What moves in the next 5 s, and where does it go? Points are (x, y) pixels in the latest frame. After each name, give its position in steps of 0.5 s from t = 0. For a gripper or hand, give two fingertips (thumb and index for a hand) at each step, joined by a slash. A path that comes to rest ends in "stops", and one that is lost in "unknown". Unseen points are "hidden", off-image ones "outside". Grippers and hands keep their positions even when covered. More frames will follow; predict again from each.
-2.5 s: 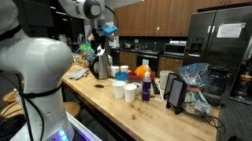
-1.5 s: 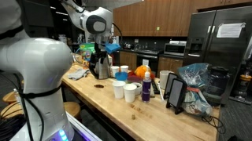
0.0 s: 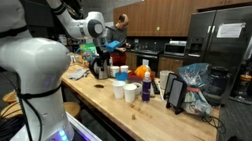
gripper: (108, 66)/(103, 71) (108, 65)/(103, 70) (108, 65)/(103, 70) (108, 65)/(103, 70) (108, 65)/(103, 70) (108, 57)/(105, 64) (105, 52)/(103, 59) (101, 48)/(101, 55) (97, 46)/(98, 53) (101, 44)/(102, 52) (101, 42)/(102, 49)

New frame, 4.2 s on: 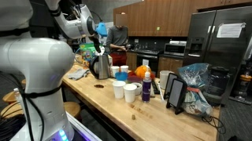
human hand on the left: (125, 48)/(126, 51) (125, 48)/(127, 50) (125, 48)/(127, 50) (126, 48)/(128, 50) (126, 48)/(128, 50) (126, 48)/(128, 51) (127, 50)/(129, 52) (131, 47)/(133, 49) (139, 42)/(141, 44) (159, 36)/(161, 36) (196, 27)/(197, 25)
human hand on the right: (127, 45)/(128, 47) (127, 46)/(128, 47) (127, 46)/(128, 47) (127, 46)/(129, 48) (127, 46)/(129, 48) (128, 46)/(130, 48) (130, 46)/(132, 48) (134, 43)/(136, 45) (141, 41)/(143, 42) (160, 35)/(163, 35) outside
gripper: (98, 45)/(99, 52) (102, 44)/(103, 51) (101, 41)/(102, 48) (100, 40)/(101, 47) (100, 40)/(101, 47) (101, 39)/(102, 47) (101, 42)/(103, 49) (103, 45)/(104, 52) (104, 46)/(104, 52) (104, 45)/(105, 52) (105, 43)/(107, 49)

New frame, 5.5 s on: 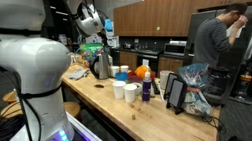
gripper: (107, 41)/(108, 47) (110, 39)/(111, 45) (114, 44)/(113, 49) (115, 49)/(113, 55) (109, 60)/(105, 64) (103, 62)/(99, 66) (102, 62)/(99, 66) (100, 62)/(99, 67) (96, 64)/(101, 67) (96, 67)/(104, 68) (97, 67)/(104, 68)

